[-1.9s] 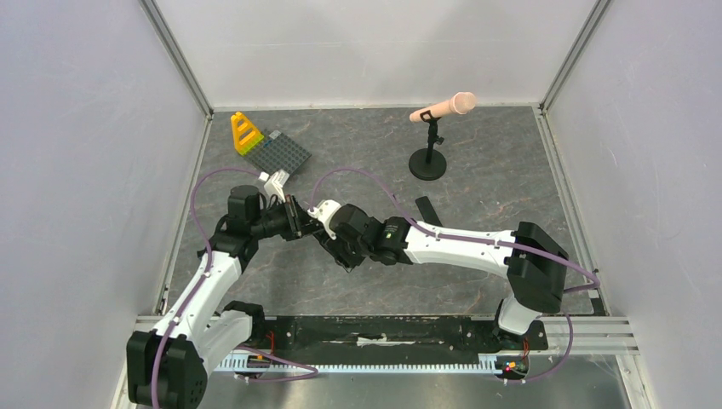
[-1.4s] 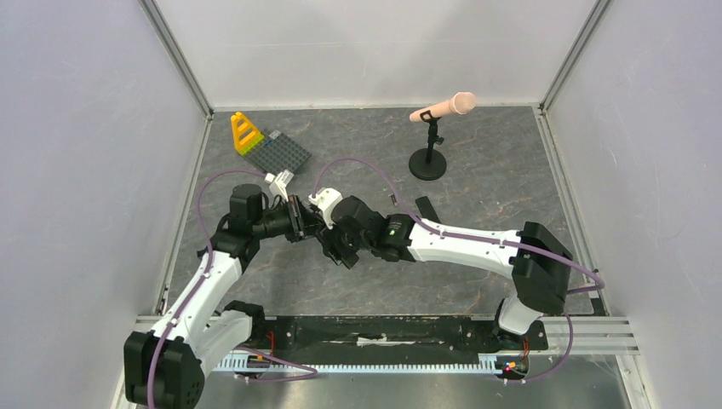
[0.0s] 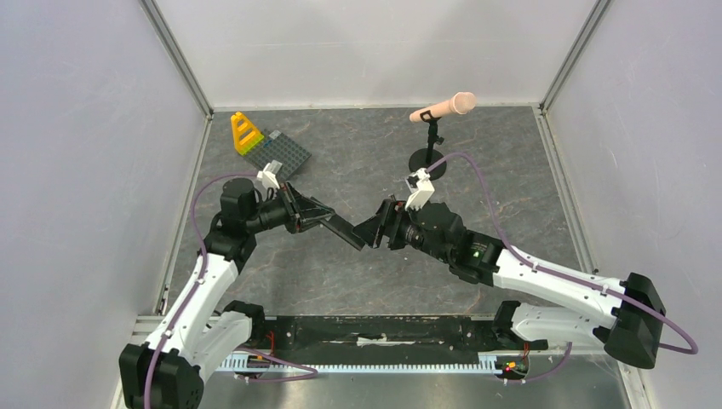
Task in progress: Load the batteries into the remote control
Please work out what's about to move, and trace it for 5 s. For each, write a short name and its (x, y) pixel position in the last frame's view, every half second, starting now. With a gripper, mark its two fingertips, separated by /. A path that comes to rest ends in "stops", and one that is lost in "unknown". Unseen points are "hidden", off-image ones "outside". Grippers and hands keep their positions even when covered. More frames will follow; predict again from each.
black remote control with buttons: (341, 228) (344, 220) (347, 214) (347, 216) (346, 218) (346, 219) (345, 218) (344, 217) (343, 217) (341, 220) (338, 224)
robot's left gripper: (333, 213)/(334, 211) (332, 203)/(332, 201) (331, 197)/(331, 195) (331, 201)/(331, 199) (330, 201)/(330, 199) (330, 202)/(330, 200) (329, 201)/(329, 199) (328, 200)/(328, 198) (328, 201)/(328, 199) (329, 202)/(328, 200) (330, 210)/(330, 208)
robot's right gripper: (354, 228)/(375, 226) (346, 224)/(360, 226) (342, 222)/(351, 226) (345, 221)/(353, 226) (343, 221)/(348, 227) (348, 220)/(351, 228) (346, 217)/(348, 226) (339, 215)/(341, 222) (333, 214)/(334, 219) (330, 213)/(332, 222) (357, 222)/(359, 234)

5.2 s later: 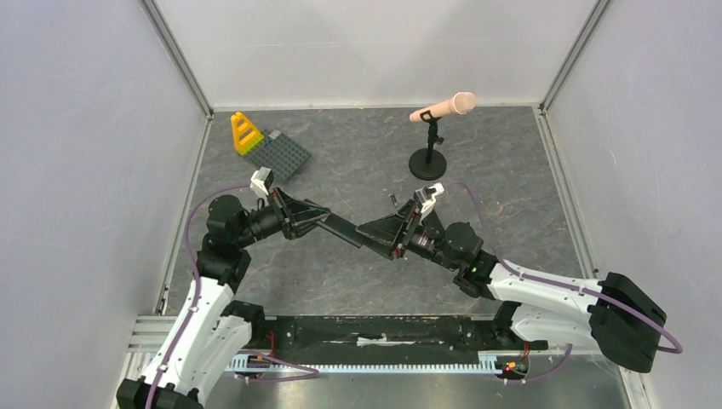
black remote control with buttons: (337, 226) (336, 227) (335, 228) (333, 232) (333, 239) (333, 242) (365, 234) hidden (479, 230) stops
robot's left gripper: (330, 212)/(330, 211) (330, 215)/(330, 213) (330, 216)/(330, 214) (331, 221)/(331, 220) (331, 225)/(332, 225) (331, 228)/(333, 225) (302, 228)/(318, 219) (290, 234)/(308, 224) stops
robot's right gripper: (357, 228)/(359, 238) (348, 232)/(349, 238) (345, 231)/(348, 240) (348, 239)/(350, 239) (340, 248)/(342, 245) (338, 251)/(339, 250) (362, 242)/(364, 241) (461, 222)/(465, 222) (487, 235)/(490, 234) (473, 238)/(485, 234) (436, 227)/(461, 221)

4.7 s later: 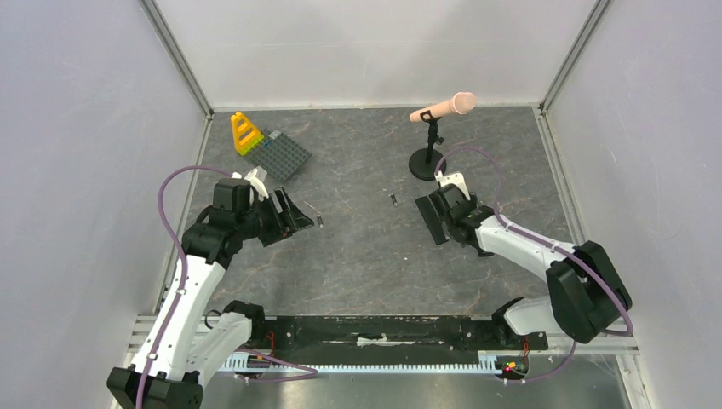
plain black remote control: (431, 219) (431, 219) (415, 220) (400, 221) (378, 227) (354, 233) (334, 238) (338, 227) (338, 223) (339, 224) (341, 230)
black battery cover: (438, 234) (438, 234) (423, 237) (408, 240) (386, 246) (363, 252) (344, 257) (351, 246) (354, 241) (355, 242) (356, 248)
robot's left gripper: (293, 231)/(311, 222) (293, 231)/(312, 222) (297, 229)/(314, 220) (319, 234)/(331, 226) (332, 231)/(346, 226) (333, 227)/(338, 225) (337, 228)/(337, 227) (342, 215)/(342, 214) (343, 208)/(343, 207) (342, 208)/(342, 208) (342, 214)/(343, 214)
robot's right gripper: (457, 227)/(476, 222) (428, 230)/(450, 224) (427, 227)/(438, 225) (395, 231)/(403, 228) (352, 243)/(359, 238) (335, 245)/(343, 239) (335, 247)/(351, 238) (345, 234)/(352, 237) (345, 236)/(346, 239) (347, 239)/(347, 241) (350, 245)/(350, 246)

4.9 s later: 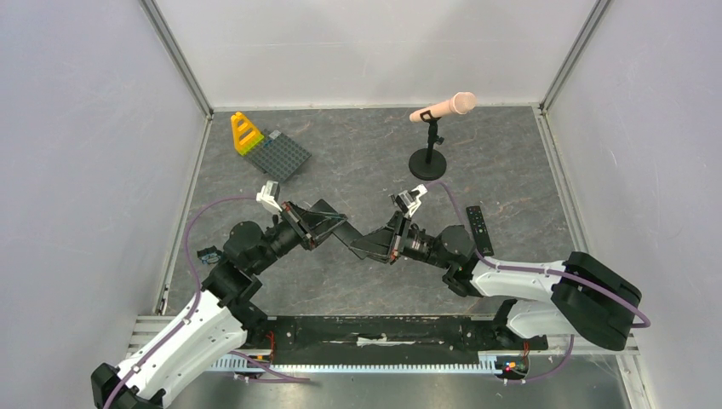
plain black remote control: (341, 229) (339, 231) (335, 228) (331, 224) (327, 219) (331, 225) (335, 231) (331, 225) stops
black battery cover: (357, 247) (356, 248) (353, 245) (350, 240) (346, 234) (350, 241) (353, 248) (350, 241) (347, 239) stops
robot's left gripper: (343, 213)/(343, 213) (338, 216)/(338, 215) (329, 206)/(329, 205) (326, 203)/(326, 202) (327, 205)/(327, 204) (334, 212)/(334, 211) (336, 215)/(336, 215) (330, 209)/(330, 208) stops
robot's right gripper: (350, 245)/(350, 246) (351, 247)/(351, 248) (351, 245)/(351, 248) (335, 230)/(336, 234) (332, 230)/(332, 231) (339, 240)/(339, 241) (340, 244)/(340, 245) (341, 237)/(342, 240) (342, 237)/(344, 240) (343, 238)/(344, 242) (343, 241)/(346, 247)

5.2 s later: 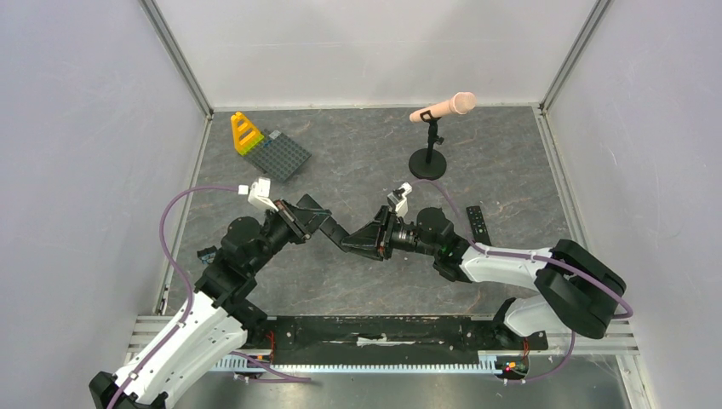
plain black remote control: (326, 224) (325, 224) (322, 224) (315, 229) (311, 225) (306, 216) (314, 220) (315, 221) (316, 221) (321, 221) (342, 224)
black battery cover: (344, 243) (345, 235) (346, 225) (367, 233) (388, 251) stops
small dark battery: hidden hidden hidden (393, 200) (393, 200) (393, 200) hidden hidden hidden (381, 207) (374, 213)
robot's left gripper: (327, 210)/(328, 210) (325, 210)/(325, 210) (323, 214)/(324, 214) (314, 220)/(315, 220) (311, 213)/(312, 213) (309, 206)/(310, 206) (317, 210)/(318, 210) (319, 211)/(320, 211) (320, 212)/(321, 212) (323, 211)/(324, 211) (352, 217)/(353, 217)
robot's right gripper: (343, 241)/(346, 247) (345, 241)/(346, 243) (351, 230)/(351, 230) (377, 243)/(378, 244) (390, 254)/(401, 259) (385, 213)/(402, 213) (392, 209)/(403, 206) (392, 204)/(400, 202) (393, 199)/(394, 199) (382, 208)/(383, 207) (379, 219)/(379, 218)

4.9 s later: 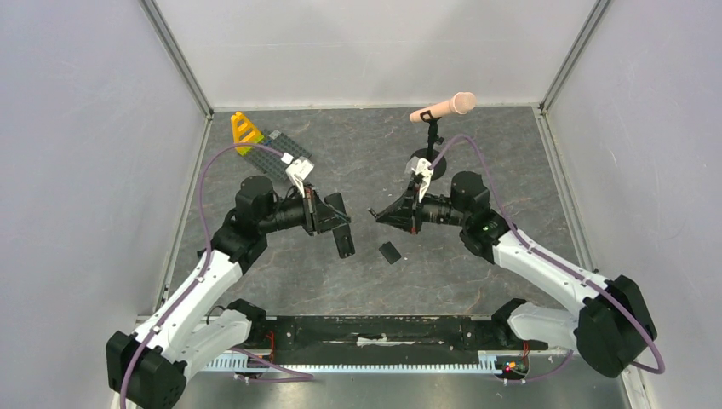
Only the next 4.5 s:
plain black remote control: (340, 225) (347, 219) (347, 213) (345, 215) (344, 217) (344, 219) (344, 219) (345, 220) (345, 220) (348, 213)
small dark battery: (373, 212) (375, 215) (373, 217) (367, 231) (362, 237) (359, 237) (358, 237) (358, 237) (358, 236) (362, 227)
robot's left gripper: (349, 217)/(349, 217) (357, 212)/(358, 212) (351, 202)/(352, 202) (346, 206)/(347, 206) (347, 207)/(348, 207) (348, 208)/(349, 208) (348, 211)/(349, 210) (348, 211)/(349, 210) (348, 211)/(349, 210) (350, 203)/(351, 202)
robot's right gripper: (377, 217)/(378, 216) (382, 214)/(382, 213) (377, 225)/(377, 224) (371, 231)/(371, 231) (368, 241)/(368, 240) (364, 239)/(366, 237) (365, 239)/(370, 236) (363, 237)/(365, 236) (361, 233)/(373, 229) (377, 232)/(391, 233)

